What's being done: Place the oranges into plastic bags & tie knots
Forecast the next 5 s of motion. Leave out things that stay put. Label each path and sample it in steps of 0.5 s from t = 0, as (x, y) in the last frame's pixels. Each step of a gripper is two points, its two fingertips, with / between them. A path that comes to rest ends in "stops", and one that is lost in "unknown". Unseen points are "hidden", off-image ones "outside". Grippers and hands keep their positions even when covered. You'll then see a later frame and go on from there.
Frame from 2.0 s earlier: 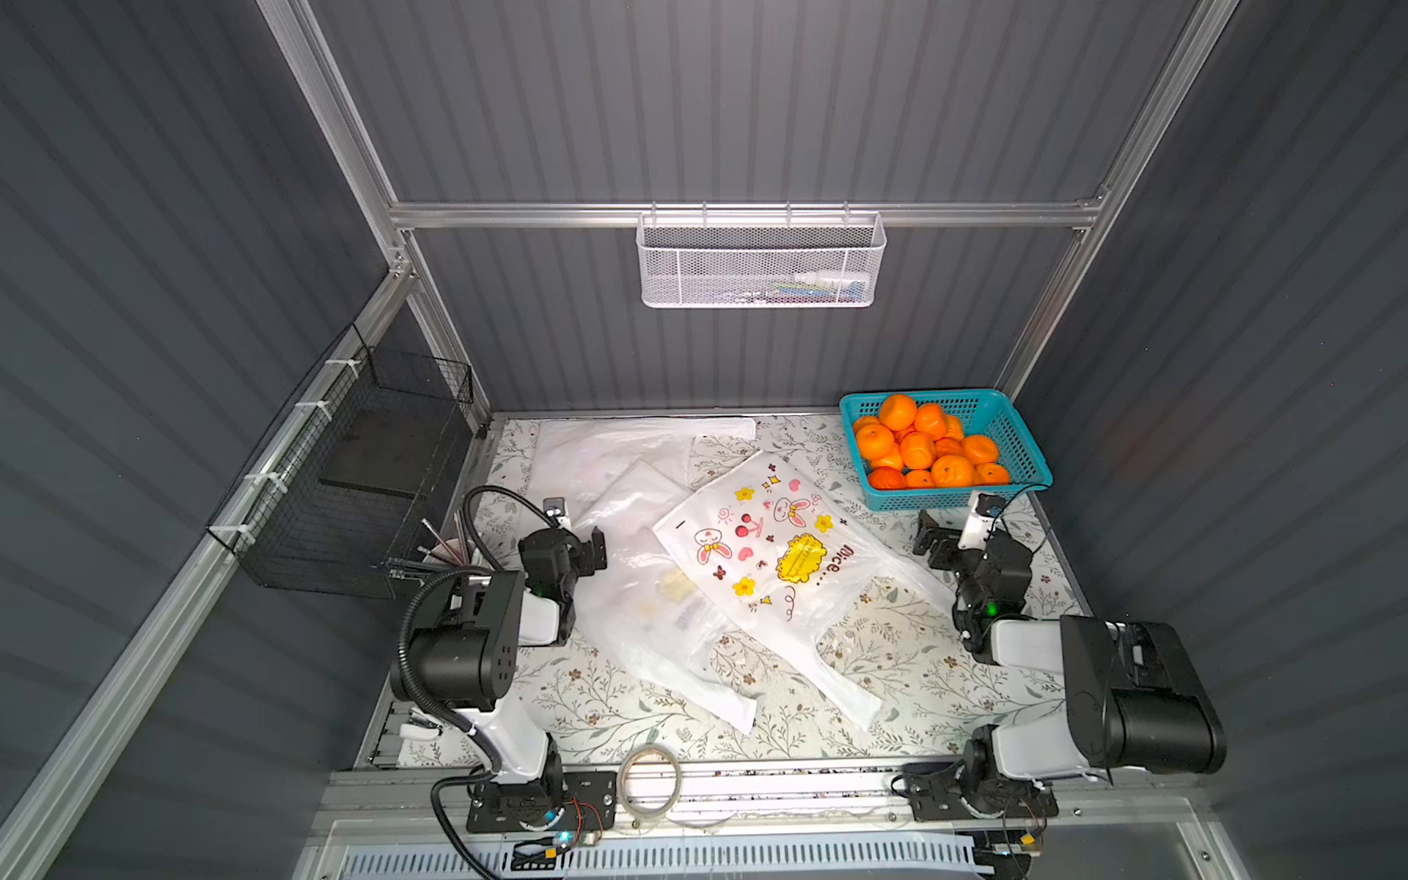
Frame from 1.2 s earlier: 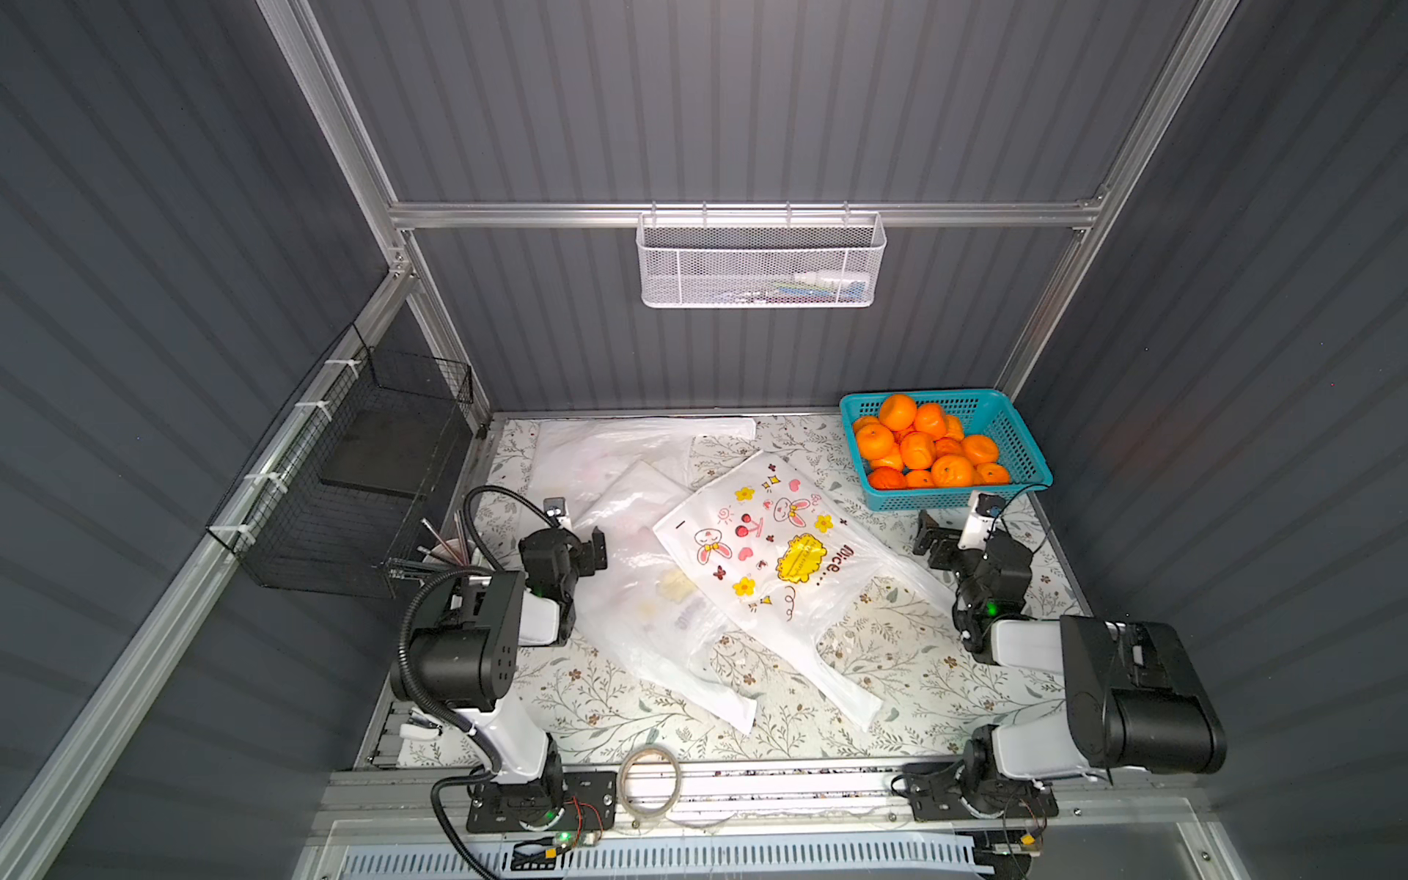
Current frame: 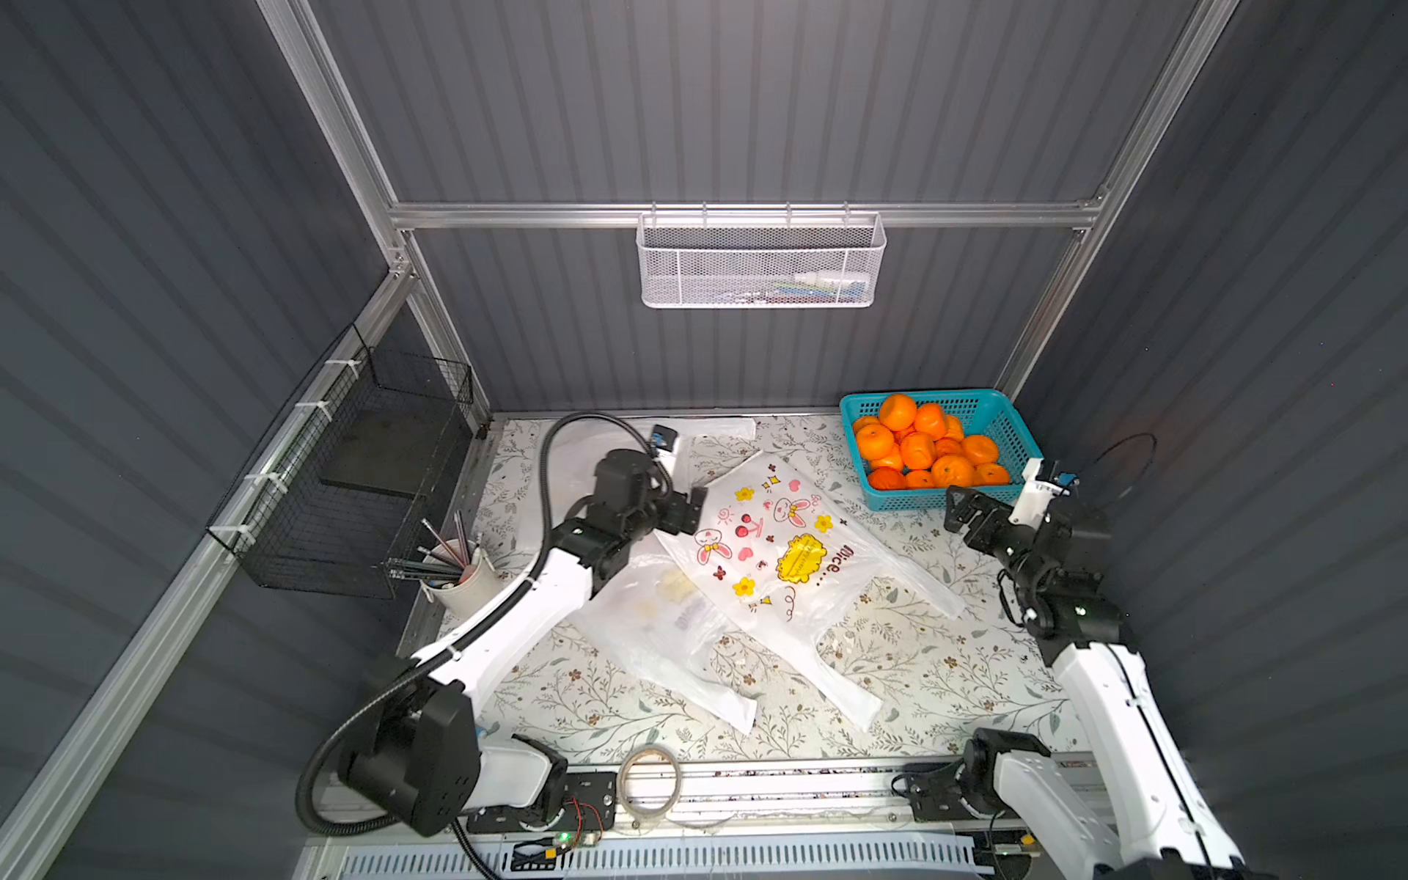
printed white plastic bag: (779, 563) (779, 563) (779, 563) (772, 556) (770, 554) (767, 552) (766, 551) (764, 550) (762, 548) (752, 543) (748, 539)
robot's left gripper: (658, 475)/(707, 493) (800, 538)/(838, 577) (819, 558)/(853, 600) (822, 566)/(838, 586) (820, 561)/(836, 578) (816, 549)/(836, 567) (812, 546)/(834, 566) (810, 557)/(829, 575) (819, 556)/(822, 559) (812, 542)/(817, 546) (813, 539)/(813, 540)
robot's right gripper: (953, 489)/(1002, 509) (963, 510)/(989, 545) stops

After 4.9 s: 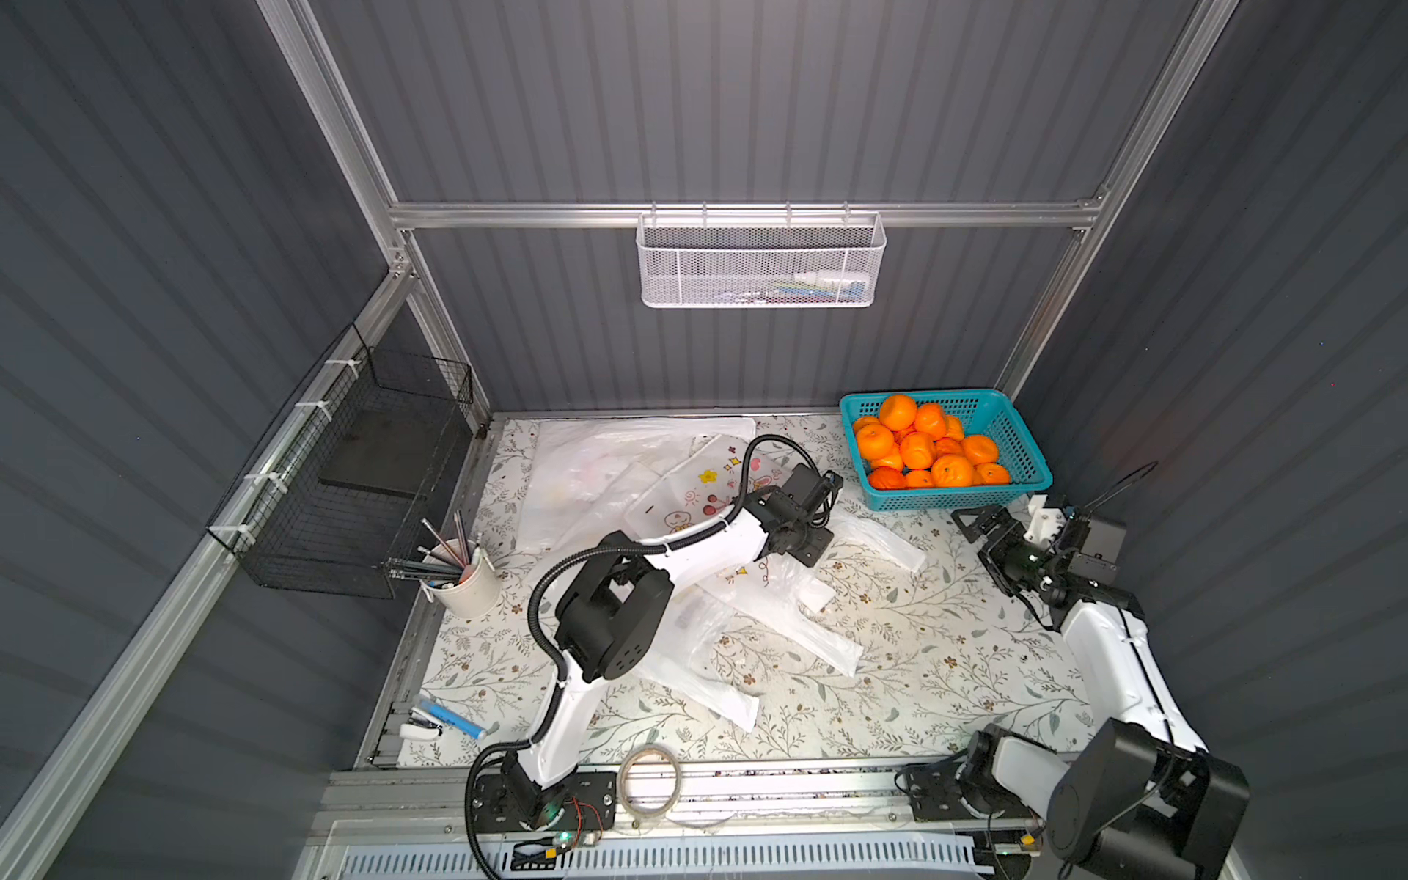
printed white plastic bag: (748, 539) (746, 539) (744, 539) (741, 539) (740, 539) (742, 540) (745, 536) (746, 532) (747, 526) (748, 521) (735, 502)
robot's left gripper: (813, 538)/(813, 539) (815, 533)/(816, 533) (817, 536)/(817, 537) (816, 536)/(816, 537) (804, 531)/(821, 543) (788, 534)/(821, 560) (788, 531)/(789, 532) (782, 493)/(783, 494) (776, 496)/(777, 496) (740, 462)/(741, 461) (703, 442)/(704, 442)
robot's right gripper: (957, 515)/(981, 550) (886, 515)/(892, 546) (842, 504)/(839, 543) (830, 500)/(828, 527) (829, 508)/(829, 509) (826, 505)/(826, 506) (830, 499)/(831, 512) (911, 472)/(930, 502) (907, 488)/(918, 522) (903, 473)/(910, 500) (906, 492)/(914, 512)

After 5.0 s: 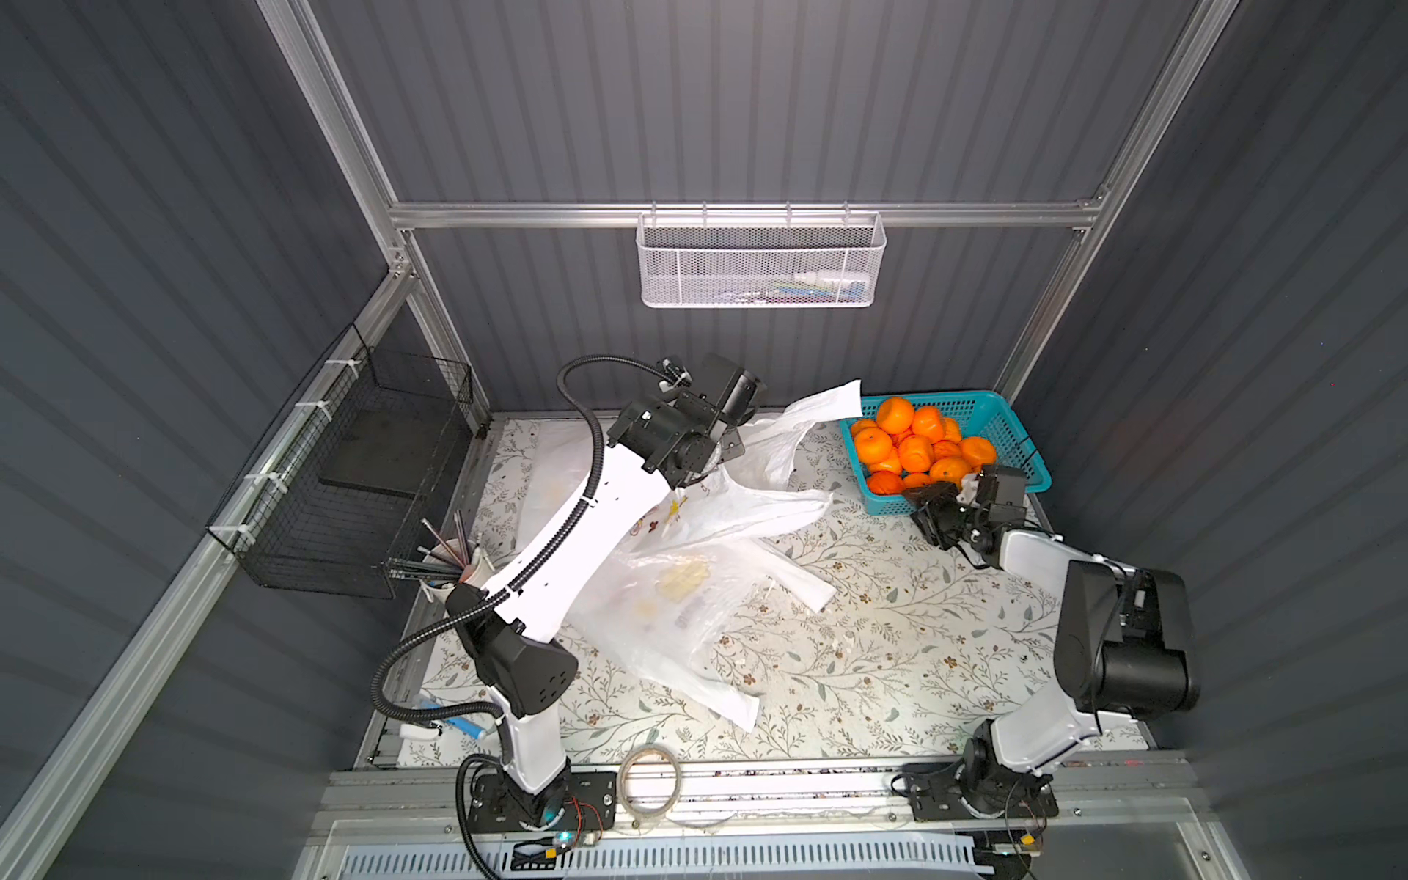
printed white plastic bag: (735, 502) (735, 504) (740, 510) (745, 516) (746, 517) (746, 517) (746, 520) (747, 527) stops
teal plastic basket: (942, 451) (933, 471) (931, 478) stops
orange: (893, 416) (880, 444) (878, 452) (876, 460) (876, 461) (884, 457) (873, 463) (817, 489) (794, 502) hidden hidden
orange: (926, 422) (913, 442) (909, 448) (905, 454) (904, 455) (904, 455) hidden (913, 455) (913, 455) hidden hidden
orange: (915, 453) (913, 477) (914, 486) (915, 495) (915, 497) (915, 497) (915, 497) hidden hidden hidden hidden
orange: (977, 451) (959, 458) hidden hidden hidden hidden hidden (953, 466) stops
orange: (946, 451) (937, 469) hidden hidden hidden (939, 482) hidden (933, 480) (933, 480) hidden hidden
robot's left gripper: (703, 442)/(704, 442) (713, 448)/(713, 448) (730, 461)/(731, 460) (735, 460)/(736, 460) (737, 459)/(738, 458) (737, 460)/(737, 459) (738, 460)/(738, 460) (748, 466)/(749, 466) (769, 483)/(770, 483) (765, 477)/(766, 477) (749, 475)/(750, 475)
robot's right gripper: (906, 492)/(914, 512) (933, 530)/(942, 550) (960, 535)/(981, 560) (897, 472)/(929, 489) (871, 457)/(899, 472) (872, 459)/(888, 467) (892, 441)/(909, 445) (793, 481)/(810, 481) (782, 494)/(802, 494) (782, 483)/(812, 485) (838, 463)/(868, 468)

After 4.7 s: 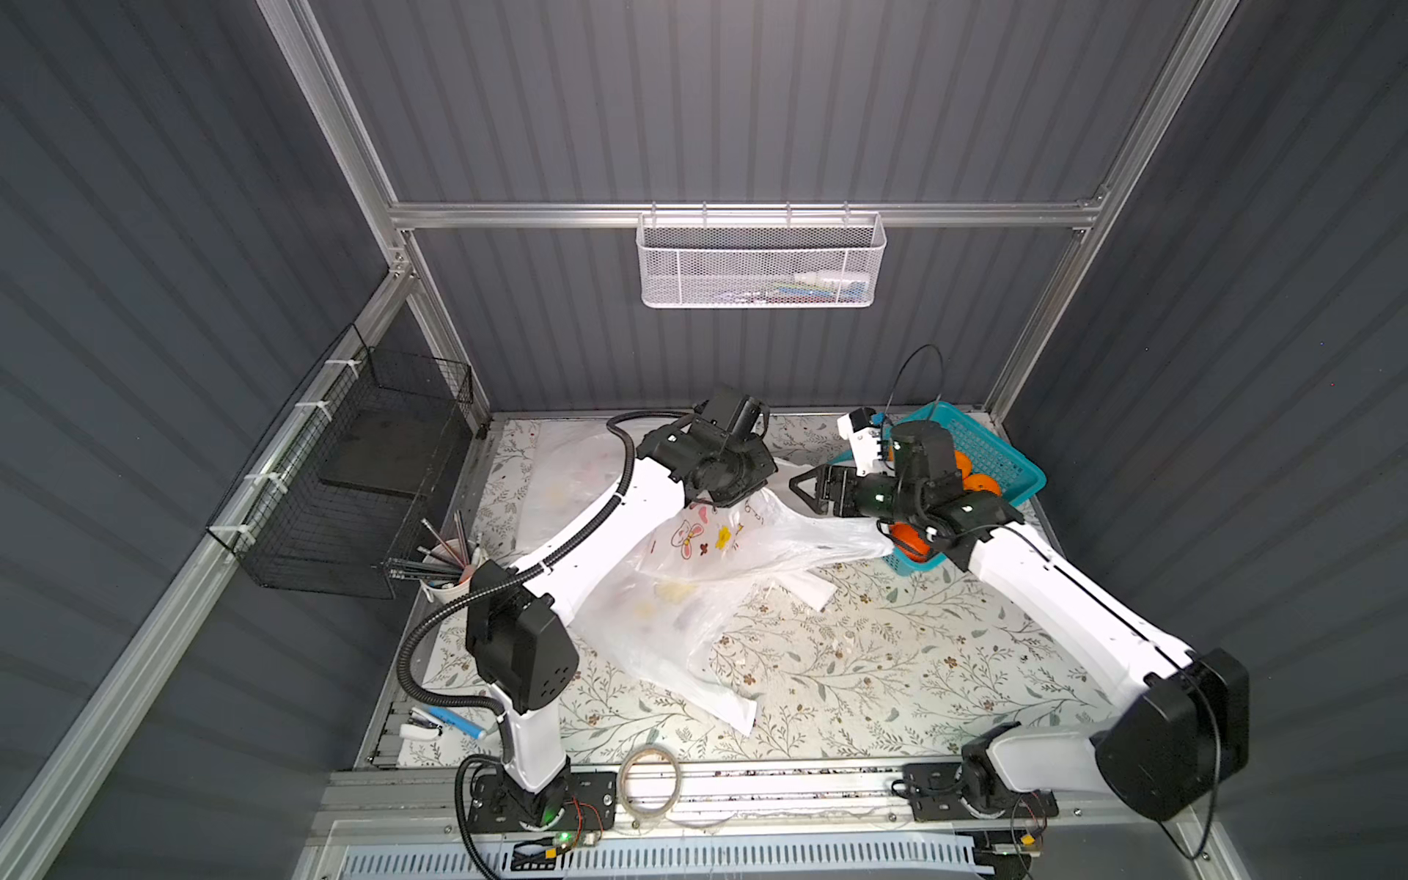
orange: hidden hidden hidden (909, 453) (898, 431) (828, 454) (763, 510) (733, 554) stops
robot's right gripper: (792, 481)/(821, 481) (872, 459)/(905, 470) (894, 443)/(938, 458) (890, 448)/(921, 456) (905, 430)/(932, 439) (794, 444)/(818, 444) (758, 486)/(783, 490) (770, 462)/(804, 465) (874, 433)/(911, 444) (869, 485)/(899, 507) (864, 484)/(887, 502)

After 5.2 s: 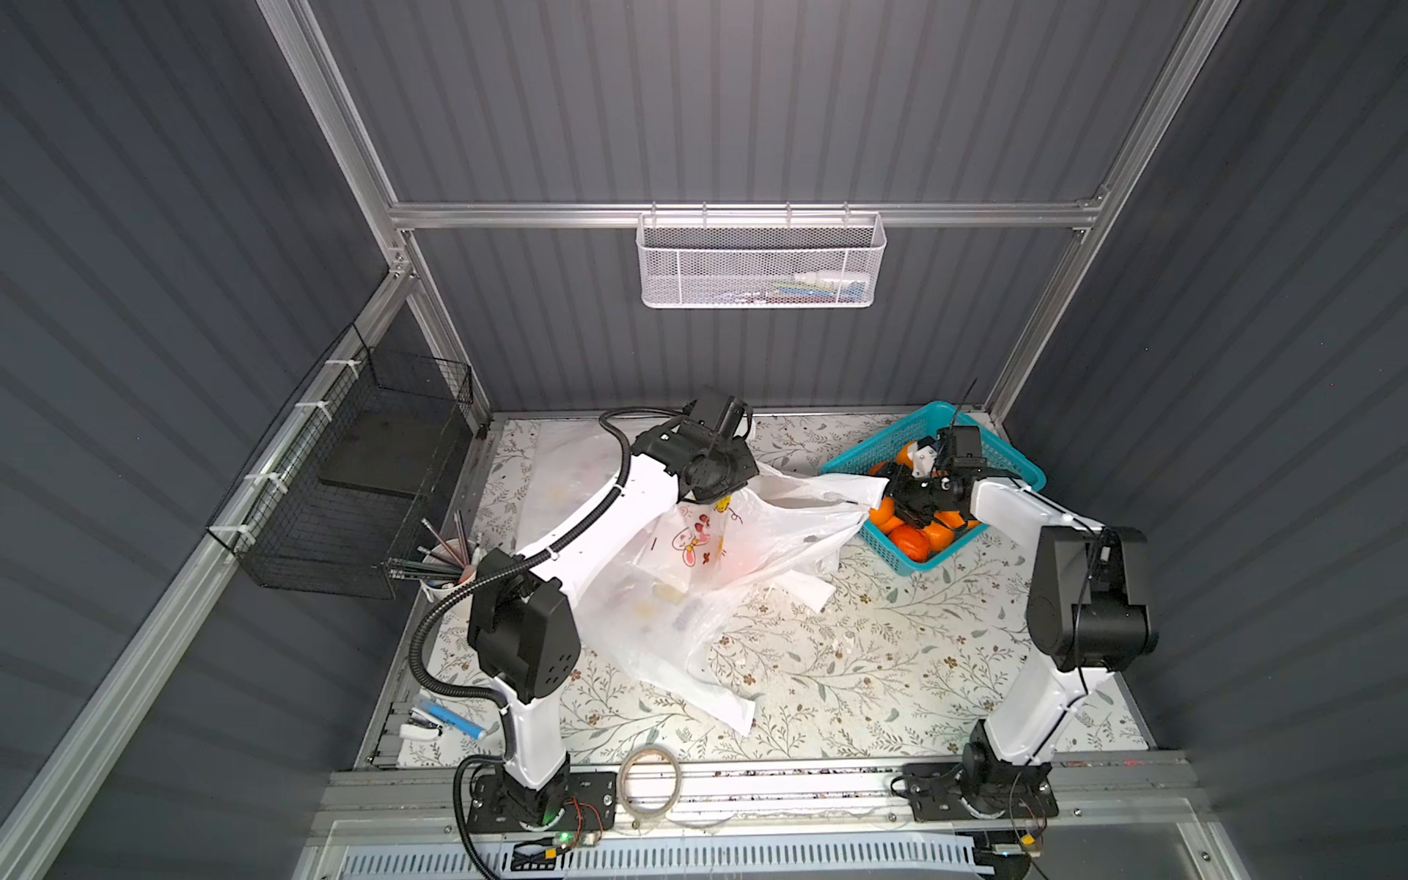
orange: (906, 493) (906, 477) (843, 444) (792, 481) (764, 529) (756, 545) stops
orange: hidden hidden hidden (948, 466) (948, 466) hidden (948, 466) (951, 469) (955, 473) (939, 462) (801, 469)
robot's right gripper: (861, 485)/(885, 504) (878, 475)/(898, 488) (837, 429)/(861, 433) (769, 478)/(796, 481) (760, 475)/(795, 477) (846, 426)/(887, 433) (935, 471)/(983, 490) (941, 493)/(989, 505) (944, 501)/(978, 510) (925, 450)/(957, 459) (789, 460)/(817, 460)

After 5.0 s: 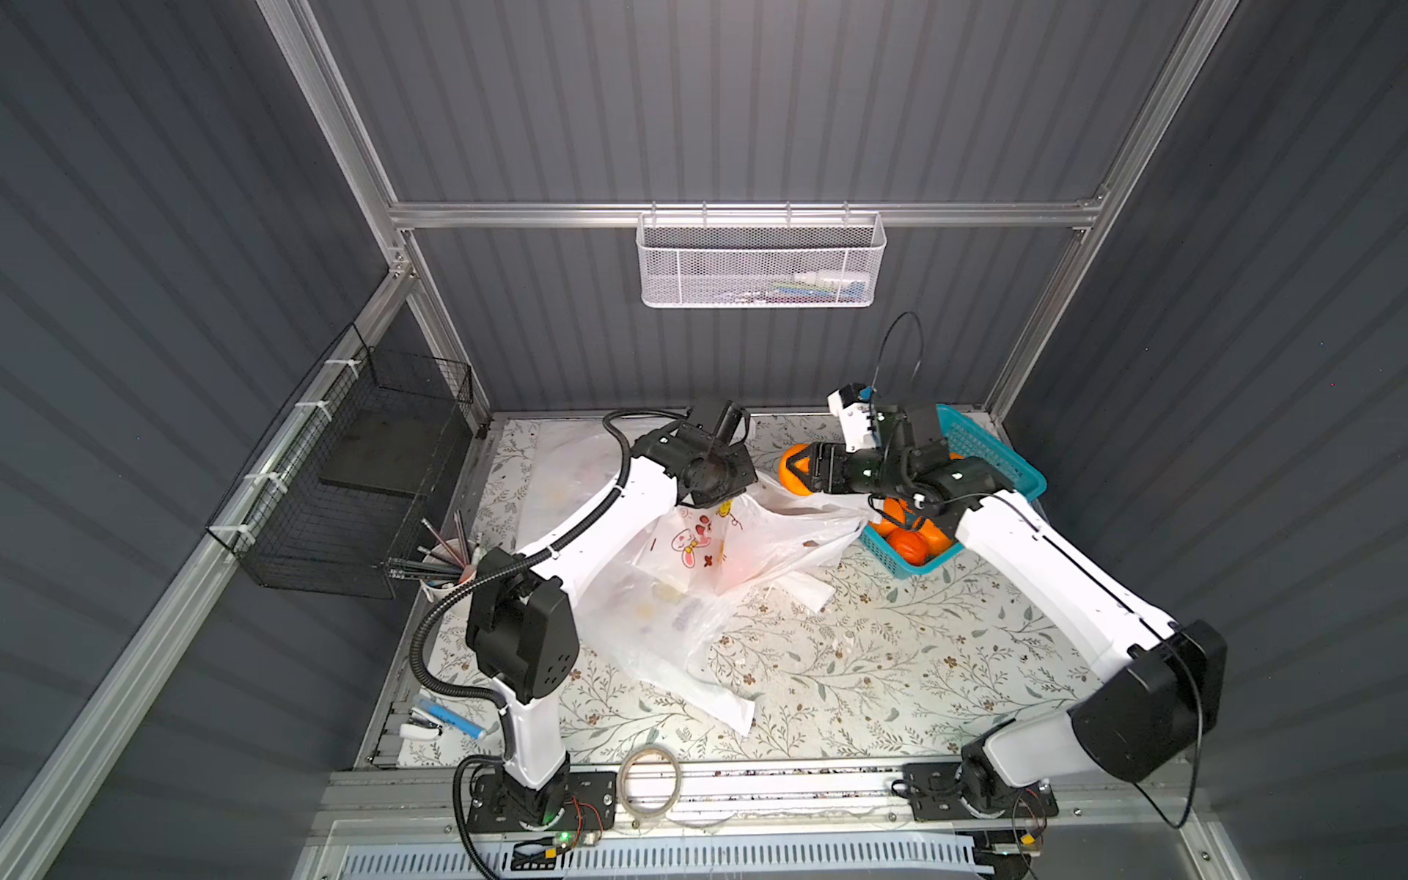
orange: (755, 546) (751, 551) (750, 552) (750, 552) (750, 552) (750, 552) (750, 552) (750, 552) (750, 552) (758, 562) (771, 577)
orange: (801, 469) (771, 494) (759, 518) (752, 537) (752, 537) (752, 537) (752, 537) (752, 537) (749, 539) (746, 546) (749, 552)
orange: hidden (933, 482) hidden hidden (932, 479) (931, 475) (920, 473) (867, 460) (790, 489) (776, 543) (789, 562)
robot's right gripper: (789, 460)/(817, 460) (751, 494)/(781, 494) (763, 479)/(802, 479) (874, 448)/(918, 458) (908, 489)/(952, 505) (907, 480)/(942, 493) (913, 475)/(941, 486) (859, 449)/(888, 452) (766, 492)/(794, 491) (747, 489)/(784, 487) (845, 458)/(888, 462)

